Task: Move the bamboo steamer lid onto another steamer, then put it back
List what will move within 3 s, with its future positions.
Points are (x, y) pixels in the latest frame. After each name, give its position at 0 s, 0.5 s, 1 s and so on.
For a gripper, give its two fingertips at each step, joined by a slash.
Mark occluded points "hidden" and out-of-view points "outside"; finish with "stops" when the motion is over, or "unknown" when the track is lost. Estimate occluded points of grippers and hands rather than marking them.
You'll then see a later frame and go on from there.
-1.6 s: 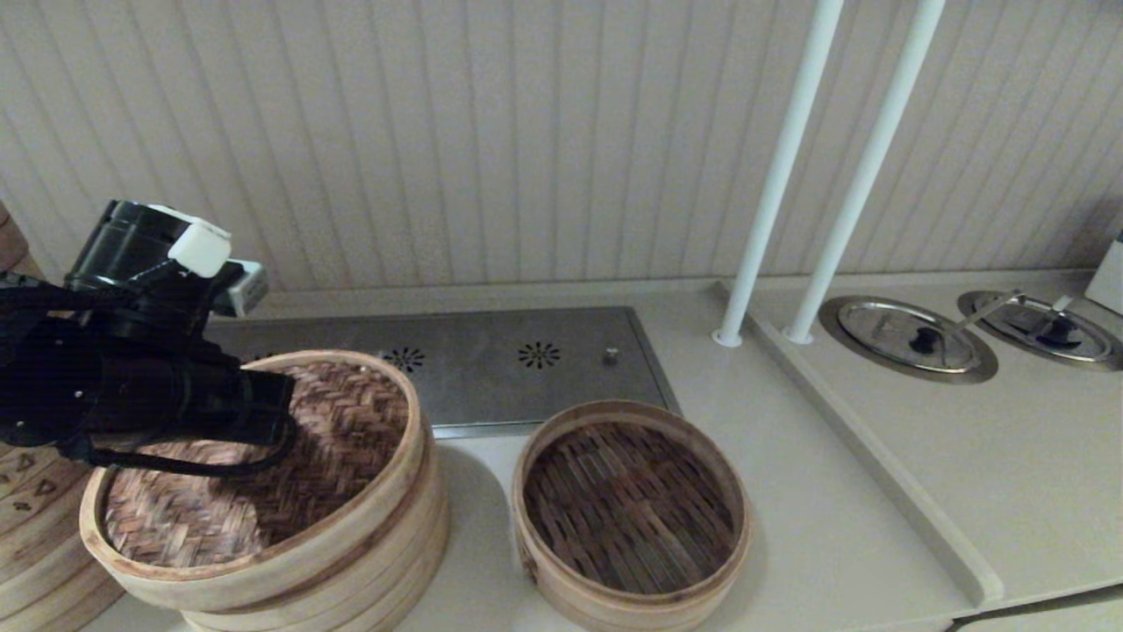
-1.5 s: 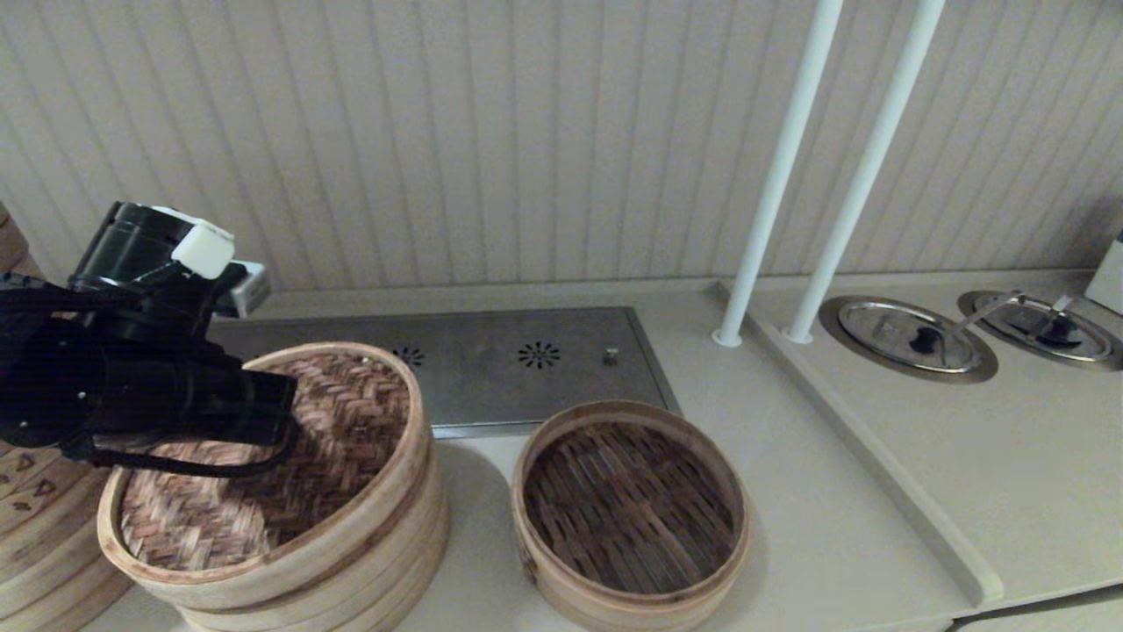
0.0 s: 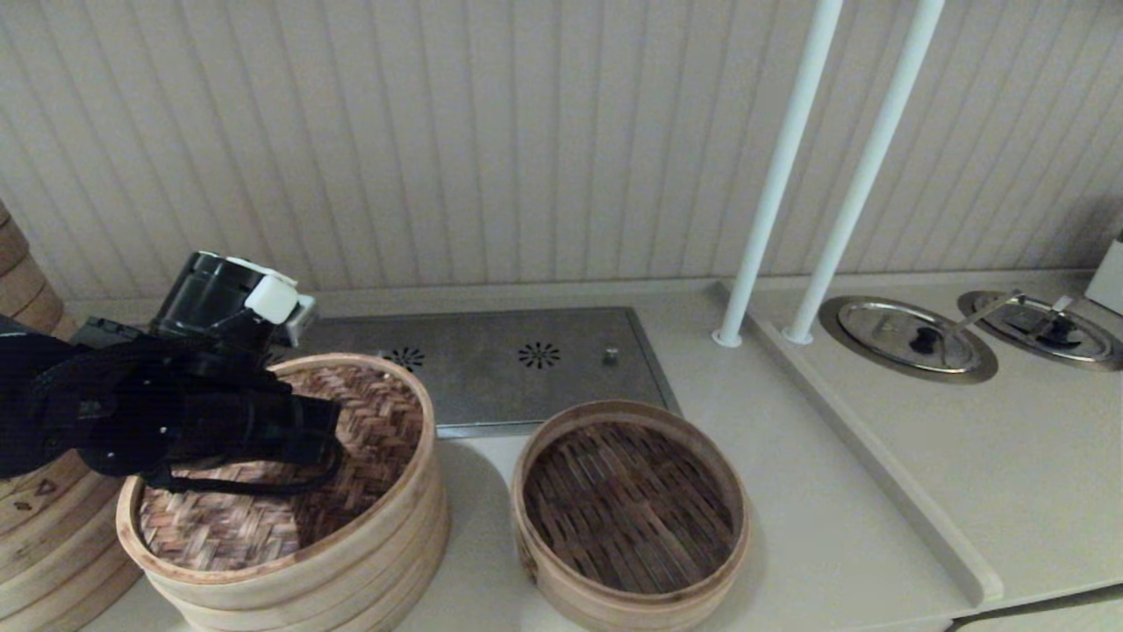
robot's left gripper: (304, 420)/(310, 421) (265, 401)/(333, 411) (145, 386)/(227, 396) (30, 530)/(33, 530) outside outside outside

